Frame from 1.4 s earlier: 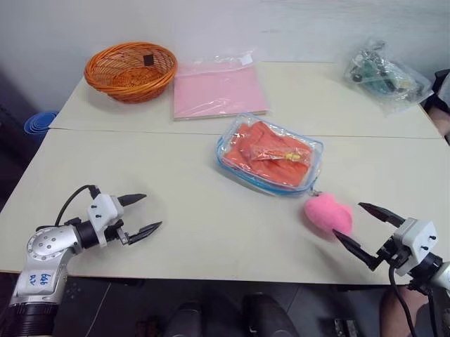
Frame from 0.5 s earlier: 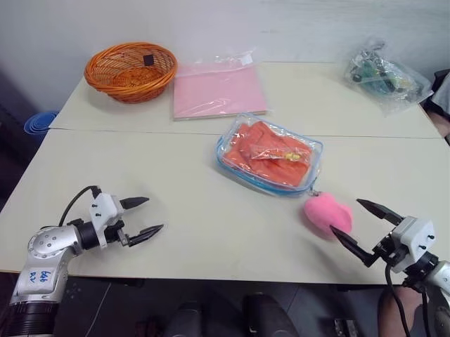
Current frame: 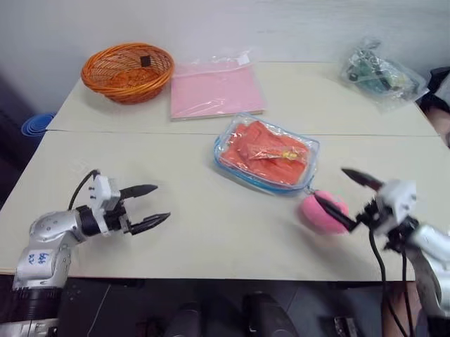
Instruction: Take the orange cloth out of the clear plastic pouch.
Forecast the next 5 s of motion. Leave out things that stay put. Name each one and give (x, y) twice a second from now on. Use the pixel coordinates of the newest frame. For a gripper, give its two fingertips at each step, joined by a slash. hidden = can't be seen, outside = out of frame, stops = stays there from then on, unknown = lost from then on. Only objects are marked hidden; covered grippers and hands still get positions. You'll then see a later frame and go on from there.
clear plastic pouch with blue trim: (266, 154) (270, 153) (274, 153) (266, 151) (276, 153) (282, 154) (275, 154) (252, 160) (237, 179) (242, 193) (238, 194)
orange cloth: (265, 154) (269, 153) (273, 153) (265, 151) (275, 153) (281, 154) (274, 154) (250, 160) (235, 178) (239, 191) (236, 192)
pink plush zipper charm: (325, 212) (329, 213) (333, 214) (326, 210) (334, 215) (340, 217) (336, 215) (330, 212) (329, 213) (328, 213) (325, 211)
small orange and yellow item in clear wrapper: (277, 153) (327, 167) (376, 181) (425, 213) (444, 214) (448, 218) (447, 216) (446, 214) (449, 219) (448, 218) (446, 215)
left gripper: (158, 187)/(171, 213) (171, 183)/(183, 210) (184, 179)/(196, 206) (192, 177)/(202, 205) (180, 169)/(189, 197) (224, 154)/(225, 183) (243, 163)/(242, 176) (217, 174)/(217, 178) (209, 205)/(211, 208) (211, 215)/(216, 224) (191, 199)/(193, 226)
right gripper: (341, 168)/(314, 195) (367, 177)/(349, 194) (393, 185)/(385, 194) (424, 208)/(422, 213) (431, 201)/(403, 226) (359, 217)/(329, 247) (370, 211)/(337, 238) (368, 205)/(335, 232) (355, 200)/(327, 228) (352, 202)/(326, 231) (347, 212)/(327, 237)

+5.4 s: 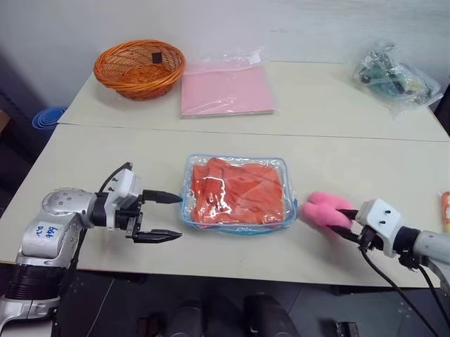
clear plastic pouch with blue trim: (239, 194) (234, 195) (225, 184) (219, 176) (217, 176) (217, 175) (223, 175) (232, 175) (255, 179) (271, 189) (275, 189)
orange cloth: (237, 192) (232, 193) (224, 184) (218, 177) (217, 178) (217, 177) (223, 176) (233, 176) (254, 180) (269, 189) (273, 190)
pink plush zipper charm: (327, 210) (292, 238) (262, 240) (247, 239) (244, 242) (243, 241) (244, 239) (246, 235) (217, 221) (191, 189) (182, 181)
left gripper: (183, 199)/(182, 234) (190, 208)/(189, 244) (193, 213)/(192, 248) (191, 211)/(191, 246) (192, 209)/(191, 243) (206, 211)/(205, 247) (224, 217)/(225, 242) (240, 223)/(242, 230) (213, 209)/(216, 214) (187, 178)/(190, 183) (172, 171)/(178, 180)
right gripper: (335, 210)/(328, 225) (306, 233)/(298, 247) (273, 235)/(267, 254) (277, 209)/(275, 242) (267, 188)/(270, 223) (255, 195)/(259, 210) (262, 204)/(265, 207) (273, 204)/(275, 208) (289, 215)/(291, 218) (304, 229)/(306, 232) (325, 214)/(326, 227)

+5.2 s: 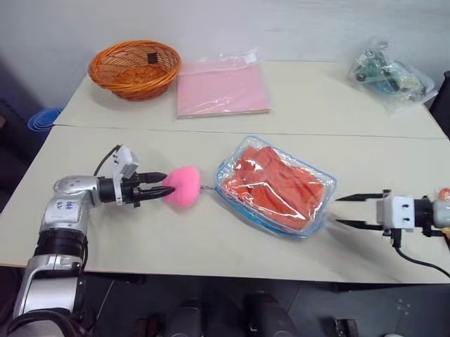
clear plastic pouch with blue trim: (275, 187) (279, 188) (281, 189) (283, 189) (287, 184) (291, 183) (293, 183) (292, 184) (298, 188) (300, 190) (302, 189)
orange cloth: (273, 187) (277, 188) (279, 189) (281, 189) (286, 184) (289, 183) (291, 182) (291, 183) (297, 187) stops
pink plush zipper charm: (181, 187) (196, 190) (198, 191) (199, 191) (203, 192) (206, 195) (210, 196) (209, 196) (210, 196) stops
left gripper: (168, 176)/(176, 189) (150, 165)/(160, 190) (234, 176)/(230, 209) (250, 187)/(244, 206) (259, 181)/(258, 187) (264, 184)/(263, 191) (266, 192)/(261, 207) (268, 191)/(264, 210) (271, 196)/(271, 201) (272, 194)/(274, 200) (280, 194)/(275, 209)
right gripper: (335, 200)/(335, 220) (307, 197)/(300, 236) (297, 224)/(289, 265) (320, 227)/(308, 267) (315, 226)/(302, 266) (305, 221)/(290, 260) (305, 211)/(287, 246) (322, 222)/(303, 258) (319, 220)/(299, 254) (297, 211)/(276, 244) (318, 220)/(295, 253)

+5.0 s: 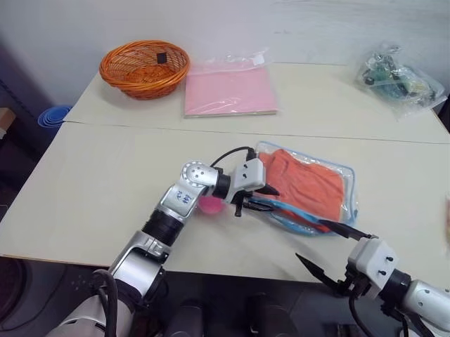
clear plastic pouch with blue trim: (302, 189) (306, 188) (306, 187) (304, 184) (304, 184) (303, 184) (302, 184) (301, 183) (297, 182) (280, 174) (275, 174)
orange cloth: (300, 187) (303, 186) (302, 185) (299, 181) (297, 182) (296, 182) (296, 184) (295, 188) (311, 192) (383, 193) (407, 206)
pink plush zipper charm: (212, 198) (214, 197) (215, 197) (218, 198) (218, 198) (217, 198) (218, 198) (218, 199) (216, 199) (205, 200) (202, 204)
left gripper: (280, 194)/(275, 209) (286, 195)/(287, 199) (287, 191)/(288, 195) (291, 190)/(292, 193) (291, 192)/(292, 194) (291, 193)/(292, 196) (289, 191)/(290, 194) (286, 187)/(287, 189) (277, 179)/(277, 182) (260, 177)/(261, 179) (258, 183)/(258, 185)
right gripper: (318, 220)/(295, 253) (293, 216)/(271, 248) (301, 198)/(278, 223) (306, 195)/(284, 209) (301, 198)/(286, 209) (297, 202)/(288, 210) (299, 201)/(287, 211) (297, 202)/(291, 208) (297, 205)/(295, 206) outside (436, 211)/(431, 218)

